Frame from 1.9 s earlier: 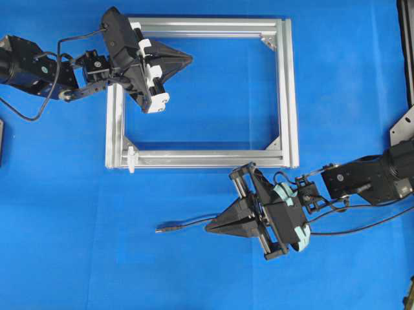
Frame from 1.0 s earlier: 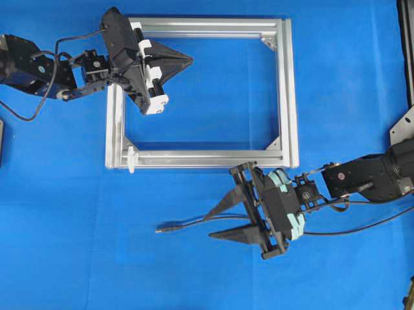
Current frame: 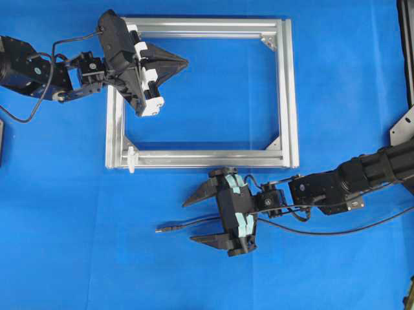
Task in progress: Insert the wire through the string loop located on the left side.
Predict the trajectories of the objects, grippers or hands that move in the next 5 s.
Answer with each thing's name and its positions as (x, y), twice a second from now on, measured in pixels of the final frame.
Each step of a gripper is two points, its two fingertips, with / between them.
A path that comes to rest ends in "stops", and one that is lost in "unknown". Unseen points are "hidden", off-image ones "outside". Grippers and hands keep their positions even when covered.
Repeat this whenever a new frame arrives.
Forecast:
black wire with plug: (285, 229) (285, 228) (285, 228) (283, 227) (284, 225) (284, 225) (284, 225) (284, 224) (285, 210) (287, 194) (283, 183)
robot's right gripper: (191, 244)/(185, 205) (191, 233)/(188, 216) (190, 226)/(190, 225) (191, 227)/(191, 226) (193, 226)/(193, 225) (193, 226)/(193, 225) (193, 226)/(193, 225) (193, 226)/(193, 225) (196, 179)/(196, 178) (198, 159)/(198, 159) (188, 159)/(188, 158)

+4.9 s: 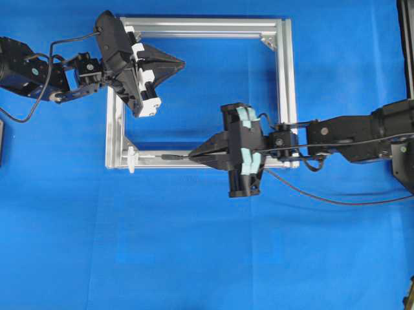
black wire with plug: (285, 182) (278, 188) (276, 189) (274, 190) (274, 190) (274, 190) (274, 190) (272, 190) (265, 189) (259, 190) (259, 190)
robot's left gripper: (184, 63)/(185, 66) (184, 63)/(185, 66) (184, 63)/(185, 66) (184, 63)/(185, 66) (184, 63)/(185, 66) (183, 63)/(184, 66) (183, 64)/(184, 66) (183, 63)/(184, 66) (184, 65)/(184, 67) (184, 65)/(185, 67) (158, 72)/(159, 74)
robot's right gripper: (192, 159)/(192, 158) (174, 160)/(174, 160) (168, 161)/(168, 160) (167, 161)/(167, 160) (168, 161)/(168, 161) (168, 161)/(168, 161) (168, 162)/(168, 161) (167, 161)/(167, 161) (146, 163)/(146, 162) (139, 163)/(139, 163) (139, 163)/(139, 163)

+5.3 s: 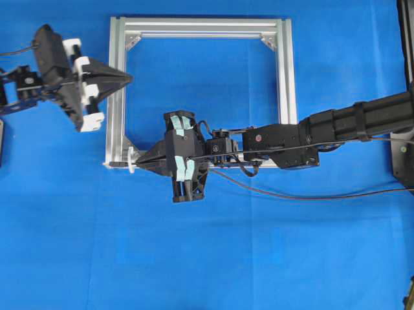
robot's left gripper: (129, 78)/(130, 80) (109, 90)/(110, 92) (113, 143)/(112, 146) (115, 169)/(115, 172) (118, 153)/(111, 190) (121, 147)/(115, 189) (124, 150)/(118, 190) (124, 149)/(118, 190) (127, 163)/(125, 177) (128, 166)/(127, 172) (127, 167)/(126, 173)
robot's right gripper: (139, 163)/(139, 163) (139, 163)/(139, 163) (139, 163)/(139, 163) (139, 163)/(139, 162) (139, 163)/(139, 163) (139, 163)/(139, 163) (139, 163)/(139, 163) (139, 163)/(139, 163) (139, 163)/(139, 162) (139, 165)/(139, 164) (141, 183)/(142, 142)

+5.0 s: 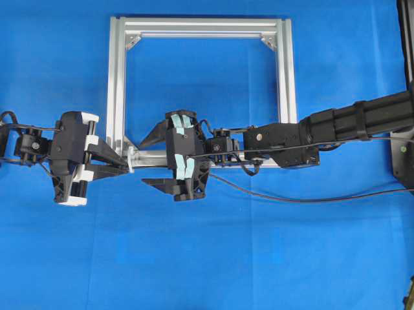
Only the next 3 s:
black wire with plug: (259, 194) (247, 197) (226, 194) (224, 193) (223, 193) (227, 190) (233, 187)
robot's left gripper: (127, 167)/(126, 173) (100, 165)/(99, 171) (60, 163)/(59, 169) (57, 165)/(56, 171) (55, 165)/(54, 171) (57, 149)/(50, 188) (56, 144)/(46, 185)
robot's right gripper: (141, 183)/(142, 142) (148, 183)/(149, 143) (148, 183)/(149, 143) (148, 183)/(149, 144) (148, 183)/(149, 143) (147, 182)/(147, 142) (141, 176)/(142, 132)

